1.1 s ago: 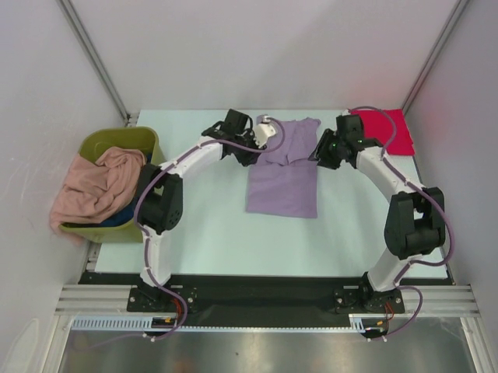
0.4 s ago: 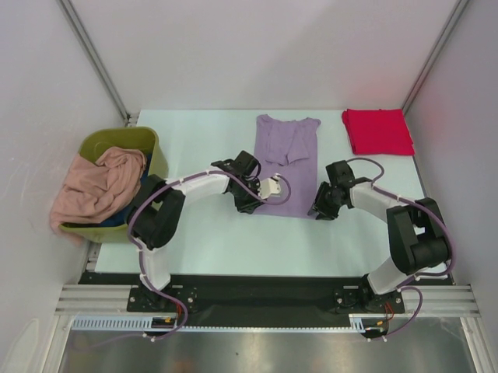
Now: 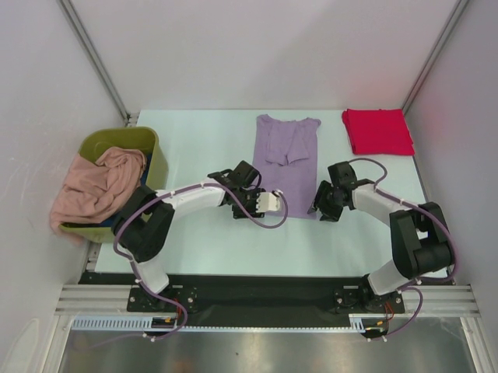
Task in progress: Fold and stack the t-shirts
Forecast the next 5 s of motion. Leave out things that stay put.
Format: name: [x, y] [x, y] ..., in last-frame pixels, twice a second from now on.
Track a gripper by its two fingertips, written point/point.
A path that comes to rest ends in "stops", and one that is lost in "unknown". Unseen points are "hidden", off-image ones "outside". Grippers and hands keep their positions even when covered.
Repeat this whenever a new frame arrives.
purple t-shirt: [285, 166] [285, 169] [288, 191] [284, 197] [282, 186] [282, 184] [283, 182] [284, 180] [309, 155] [333, 141] [353, 132]
robot's left gripper: [249, 206]/[249, 217] [250, 213]/[250, 213] [247, 230]/[247, 230] [242, 197]/[242, 197] [254, 153]/[254, 153] [256, 149]/[257, 151] [240, 151]/[250, 159] [227, 146]/[239, 156] [216, 147]/[229, 158] [213, 137]/[226, 149] [211, 137]/[224, 149]
robot's right gripper: [309, 212]/[321, 218] [313, 216]/[313, 216] [316, 240]/[316, 240] [318, 219]/[318, 219] [321, 170]/[321, 170] [321, 164]/[322, 166] [318, 162]/[334, 174] [311, 182]/[314, 183] [325, 141]/[325, 141] [359, 117]/[359, 117] [377, 107]/[377, 107]

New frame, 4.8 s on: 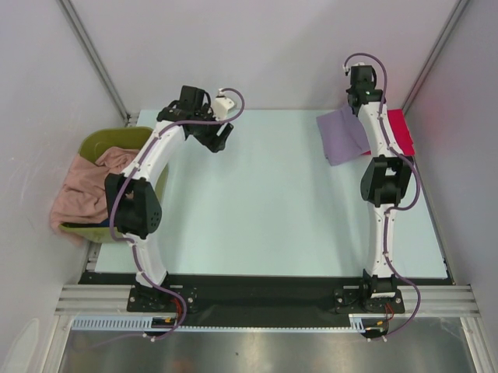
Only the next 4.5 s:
purple t-shirt: [348, 134] [360, 129] [371, 125] [381, 124] [385, 127] stops
robot's left gripper: [211, 136]/[224, 148] [210, 137]/[223, 150] [210, 137]/[223, 150] [208, 138]/[221, 150] [205, 143]/[218, 155] [205, 145]/[218, 157] [185, 145]/[201, 158] [168, 189]/[191, 203] [165, 194]/[190, 205] [165, 192]/[190, 203]
robot's right gripper: [371, 109]/[371, 109] [382, 101]/[382, 101] [393, 99]/[393, 99] [405, 98]/[405, 98] [402, 108]/[411, 106] [395, 109]/[420, 105] [348, 110]/[375, 107] [323, 178]/[351, 178] [335, 197]/[362, 202] [337, 202]/[364, 207]

